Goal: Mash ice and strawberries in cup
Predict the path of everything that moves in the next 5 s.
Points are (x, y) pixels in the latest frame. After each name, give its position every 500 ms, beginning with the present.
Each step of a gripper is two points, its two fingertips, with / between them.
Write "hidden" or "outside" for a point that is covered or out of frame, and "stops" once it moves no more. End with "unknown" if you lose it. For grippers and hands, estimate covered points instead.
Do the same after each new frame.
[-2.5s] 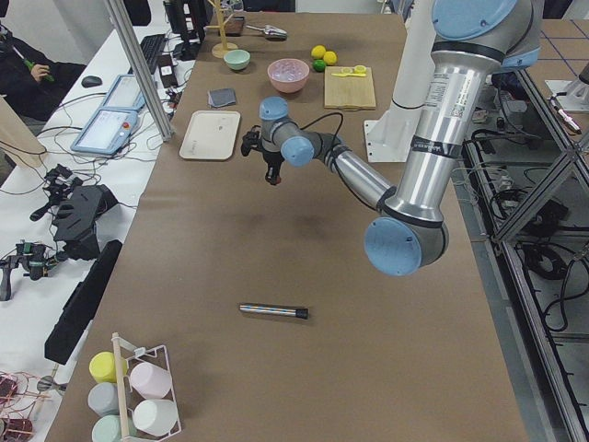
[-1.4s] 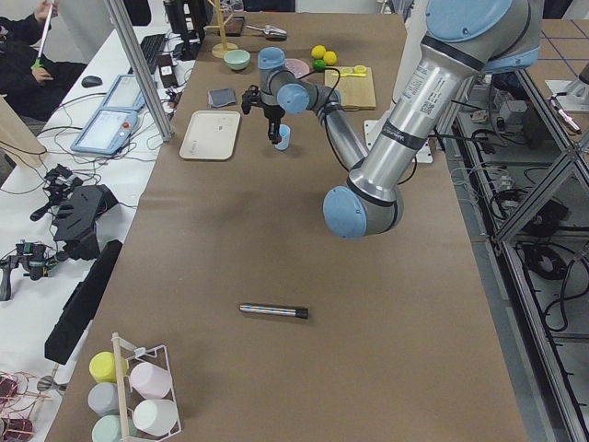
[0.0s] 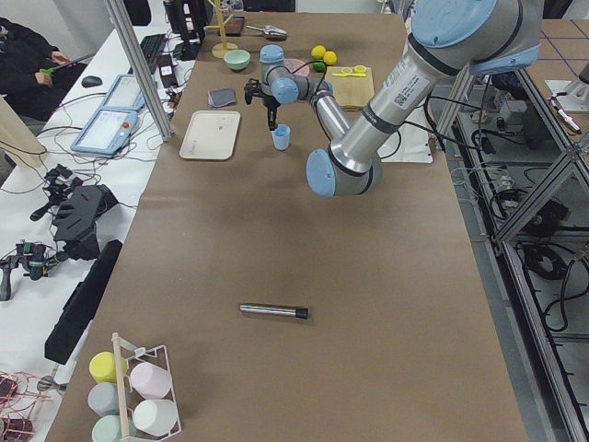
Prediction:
robot's left gripper: (272, 132)/(273, 126) (275, 130)/(275, 124) (280, 132)/(279, 121) (277, 154)/(277, 137) (256, 199)/(260, 181) (243, 256)/(250, 234) (234, 303)/(243, 278) (241, 318)/(249, 292) (246, 320)/(252, 294) (253, 320)/(257, 297) (259, 317)/(262, 302)

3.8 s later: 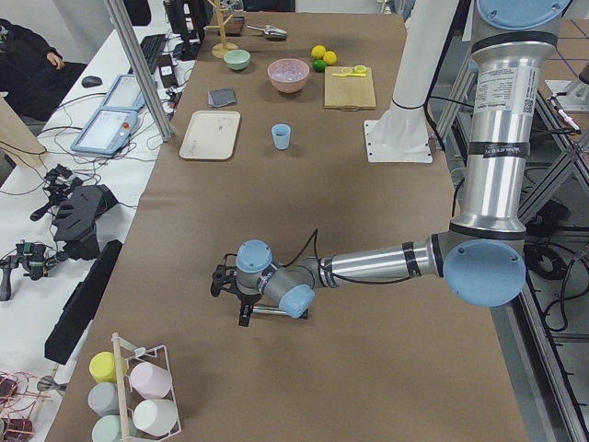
steel muddler with black tip: (273, 310) (273, 310) (273, 310) (273, 310) (262, 276) (264, 223) (274, 157) (282, 102) (277, 100) (272, 98) (270, 100)
robot's left gripper: (245, 321)/(251, 295) (250, 319)/(254, 296) (257, 319)/(261, 300) (259, 312)/(261, 304) (246, 275)/(248, 267) (232, 204)/(236, 198) (246, 134)/(250, 128) (274, 100)/(279, 95) (272, 76)/(277, 72) (263, 78)/(269, 75) (259, 92)/(265, 89)

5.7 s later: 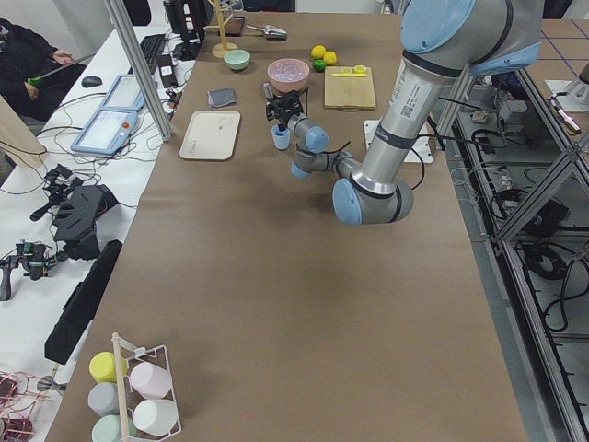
robot's left gripper: (268, 100)/(273, 97) (270, 101)/(276, 98) (269, 100)/(274, 97) (268, 104)/(274, 101) (271, 109)/(277, 106) (266, 102)/(272, 99) (266, 103)/(271, 99) (269, 107)/(275, 103) (261, 95)/(267, 92) (261, 97)/(267, 93) (259, 110)/(263, 105)

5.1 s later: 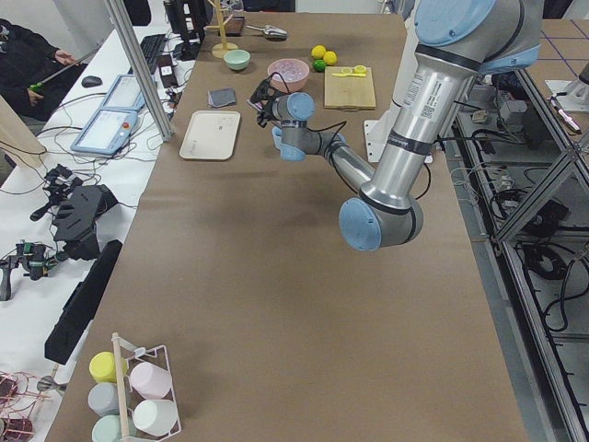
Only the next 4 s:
steel muddler with black tip: (274, 117) (272, 158) (269, 214) (267, 271) (266, 304) stops
robot's left gripper: (259, 114)/(263, 108) (258, 158)/(260, 152) (247, 237)/(248, 229) (245, 296)/(247, 288) (251, 309)/(252, 298) (241, 306)/(247, 279) (219, 291)/(226, 262) (213, 276)/(221, 244) (222, 284)/(229, 251)

